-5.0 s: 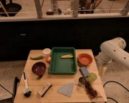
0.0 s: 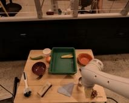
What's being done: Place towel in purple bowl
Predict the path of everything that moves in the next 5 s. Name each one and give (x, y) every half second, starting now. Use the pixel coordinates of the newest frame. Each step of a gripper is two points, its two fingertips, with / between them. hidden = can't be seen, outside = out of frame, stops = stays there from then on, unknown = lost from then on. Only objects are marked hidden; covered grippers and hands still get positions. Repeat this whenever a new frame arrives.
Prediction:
gray towel: (67, 90) (67, 90) (67, 90) (67, 91) (66, 91) (66, 91) (66, 91) (66, 92) stops
robot's right gripper: (87, 97)/(82, 79) (81, 99)/(77, 81) (76, 100)/(72, 82) (72, 100)/(68, 82) (69, 99)/(66, 82) (68, 98)/(65, 82) (68, 98)/(65, 82) (68, 98)/(65, 83) (68, 98)/(65, 83) (67, 96)/(66, 86) (67, 95)/(66, 87)

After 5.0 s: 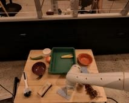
gray towel: (66, 93) (66, 93) (66, 93) (66, 93) (67, 94) (67, 94) (67, 94) (68, 95) (68, 95) stops
robot's right gripper: (67, 95)/(66, 87) (68, 93)/(68, 89) (69, 98)/(68, 84) (69, 100)/(67, 84) (69, 100)/(67, 84) (69, 98)/(67, 87) (69, 93)/(68, 91) (69, 95)/(68, 89) (69, 100)/(67, 85) (68, 97)/(67, 85) (68, 100)/(66, 84)

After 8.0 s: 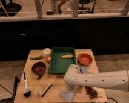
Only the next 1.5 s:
robot's right gripper: (68, 95)/(68, 87) (68, 99)/(68, 82) (69, 99)/(68, 82) (68, 100)/(68, 84)

